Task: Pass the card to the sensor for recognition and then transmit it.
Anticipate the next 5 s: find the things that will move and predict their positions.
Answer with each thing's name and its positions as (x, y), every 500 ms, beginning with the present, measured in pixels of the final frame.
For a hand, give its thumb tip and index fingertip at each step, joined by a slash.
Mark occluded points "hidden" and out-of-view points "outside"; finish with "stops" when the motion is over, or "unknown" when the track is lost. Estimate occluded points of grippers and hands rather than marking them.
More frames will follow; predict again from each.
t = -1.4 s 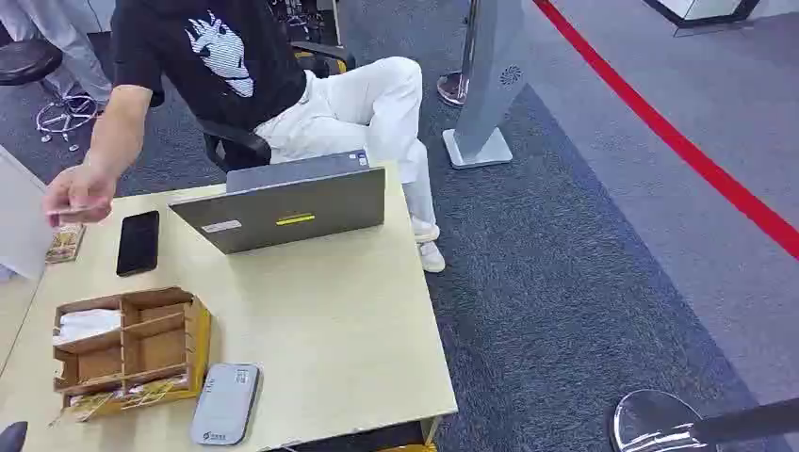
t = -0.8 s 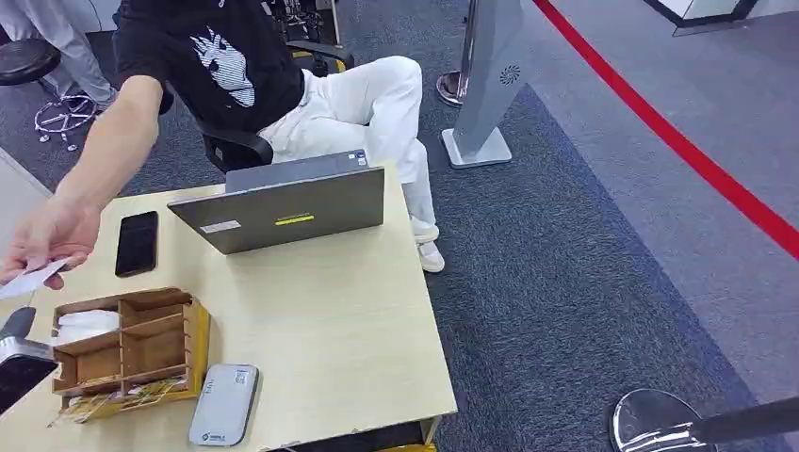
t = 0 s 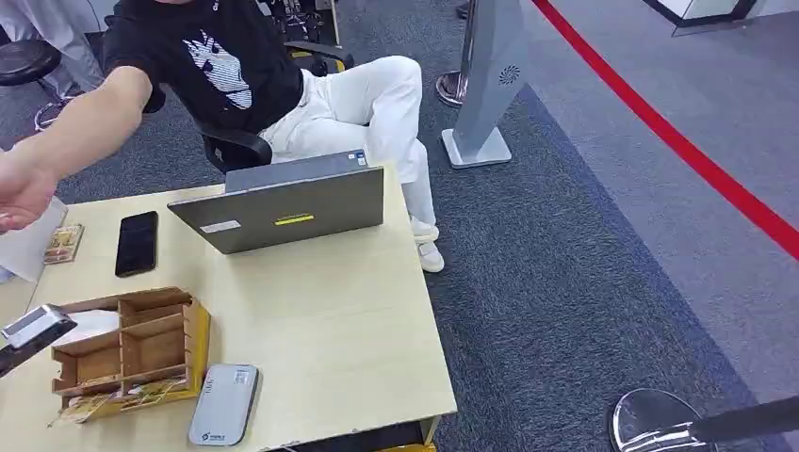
white card: hidden (27, 277) (166, 333) (179, 356) (192, 379) (191, 377) (156, 340) (76, 298) (118, 240) (158, 203) (104, 213)
yellow card in clear wrapper: (154, 390) (154, 390) (154, 390) hidden hidden hidden hidden (137, 388) stops
human hand: (0, 200)/(0, 221) (140, 182)/(131, 187) (172, 196)/(164, 209) (160, 219)/(135, 237) (147, 242)/(107, 266) (123, 240)/(79, 259) (85, 217)/(53, 218) (61, 258)/(36, 261) (118, 231)/(99, 232) (152, 195)/(139, 202) (113, 202)/(97, 205)
grey robot hand: (0, 293)/(0, 250) (21, 286)/(20, 272) (155, 338)/(150, 330) (171, 364)/(168, 353) (187, 390)/(186, 377) (186, 388)/(187, 374) (150, 346)/(148, 332) (64, 307)/(60, 294) (51, 320)/(20, 263) (102, 364)/(83, 281) (133, 401)/(145, 321)

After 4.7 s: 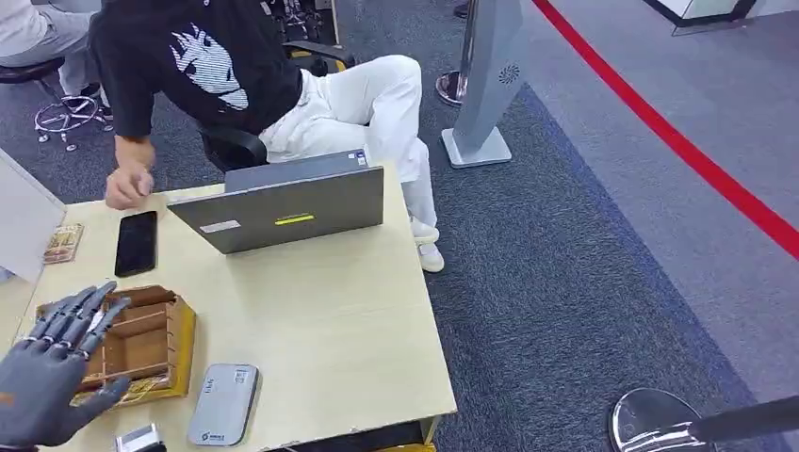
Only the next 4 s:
white card: (152, 196) (71, 224) (71, 224) (71, 225) (71, 226) (70, 224) (69, 221) hidden hidden
yellow card in clear wrapper: (137, 388) (137, 388) (137, 388) (137, 388) (137, 388) (137, 388) (137, 386) (118, 357) (74, 292)
human hand: (145, 191)/(135, 202) (91, 209)/(71, 207) (91, 210)/(71, 208) (90, 211)/(70, 209) (90, 212)/(70, 210) (93, 213)/(73, 211) (104, 236)/(70, 247) (121, 262)/(71, 298) (129, 244)/(94, 302)
grey robot hand: (126, 381)/(127, 300) (137, 415)/(157, 336) (131, 417)/(142, 338) (125, 420)/(126, 339) (119, 423)/(110, 341) (124, 414)/(115, 335) (126, 403)/(121, 350) (103, 366)/(104, 350) (67, 300)/(66, 285)

